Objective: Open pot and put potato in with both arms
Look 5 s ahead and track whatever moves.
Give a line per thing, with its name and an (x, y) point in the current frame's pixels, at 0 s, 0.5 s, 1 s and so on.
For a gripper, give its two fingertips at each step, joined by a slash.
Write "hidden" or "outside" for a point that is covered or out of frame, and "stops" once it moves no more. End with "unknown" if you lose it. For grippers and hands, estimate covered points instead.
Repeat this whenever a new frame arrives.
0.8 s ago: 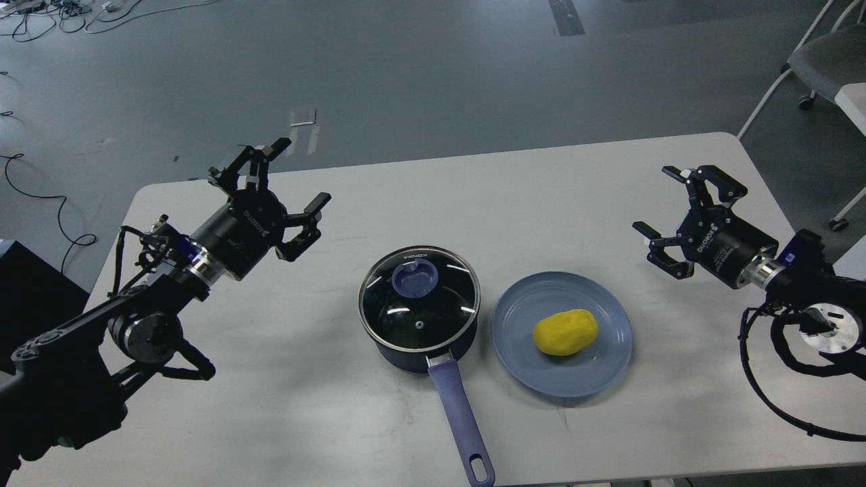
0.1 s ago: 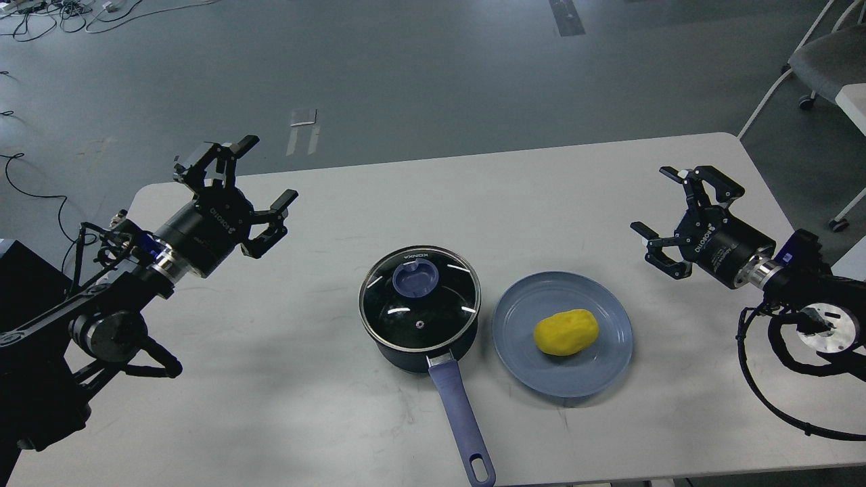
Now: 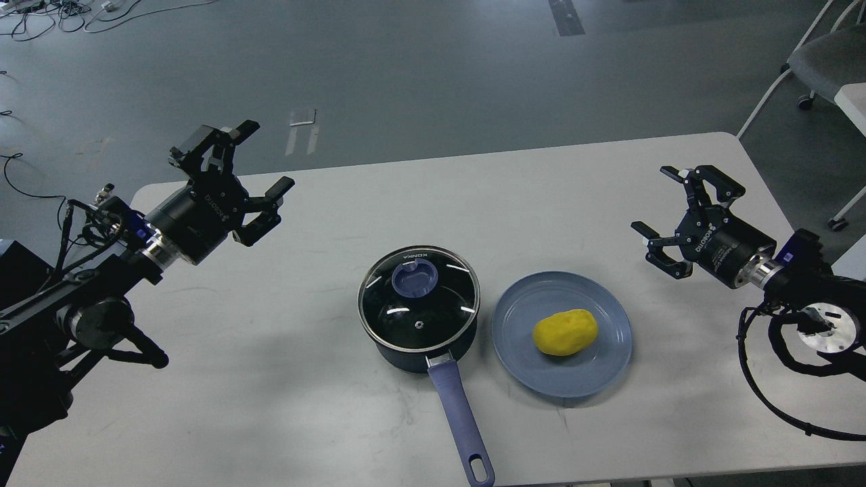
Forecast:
glass lid with blue knob: (419, 296) (419, 296) (419, 296) (419, 296) (419, 296) (417, 292) (358, 300) (284, 312) (260, 323) (265, 329) (267, 330)
robot's left gripper: (252, 114)/(287, 166) (396, 185)/(373, 185) (453, 276)/(422, 234) (448, 293)/(418, 254) (445, 295)/(420, 261) (440, 287)/(427, 270) (363, 245)/(348, 228) (291, 286)/(274, 271) (278, 314)/(257, 300) (285, 314)/(248, 293) (273, 152)/(262, 184)
robot's right gripper: (667, 168)/(638, 218) (663, 168)/(634, 218) (663, 170)/(634, 220) (664, 170)/(635, 221) (663, 171)/(634, 222) (663, 172)/(635, 222) (662, 172)/(633, 222) (658, 174)/(631, 224) (659, 173)/(631, 224) (662, 170)/(634, 221) (603, 180)/(624, 214)

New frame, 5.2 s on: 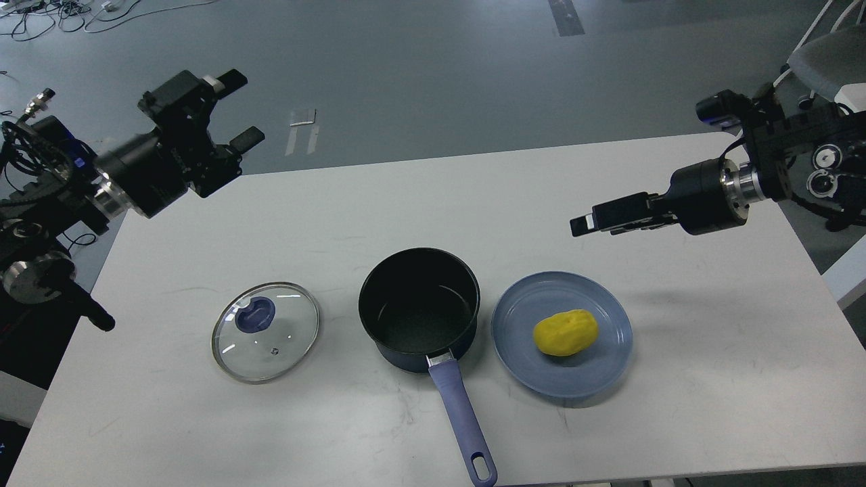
yellow potato: (566, 331) (566, 331) (566, 331) (565, 331) (557, 320) (508, 268) (424, 252) (425, 269) (425, 278) (395, 316) (395, 323)
robot's left gripper: (234, 65)/(256, 120) (196, 16)/(246, 79) (198, 19)/(248, 81) (199, 24)/(249, 86) (200, 27)/(250, 88) (202, 27)/(251, 89) (202, 25)/(252, 87) (198, 21)/(249, 83) (196, 20)/(247, 83) (196, 20)/(247, 83) (203, 30)/(253, 91)
robot's right gripper: (575, 225)/(611, 227) (588, 325)/(608, 280) (570, 344)/(577, 292) (563, 357)/(566, 306) (563, 341)/(564, 328) (505, 267)/(509, 254) (423, 264)/(428, 251) (426, 282)/(432, 269) (420, 299)/(437, 270) (418, 300)/(441, 260) (407, 164)/(446, 164)

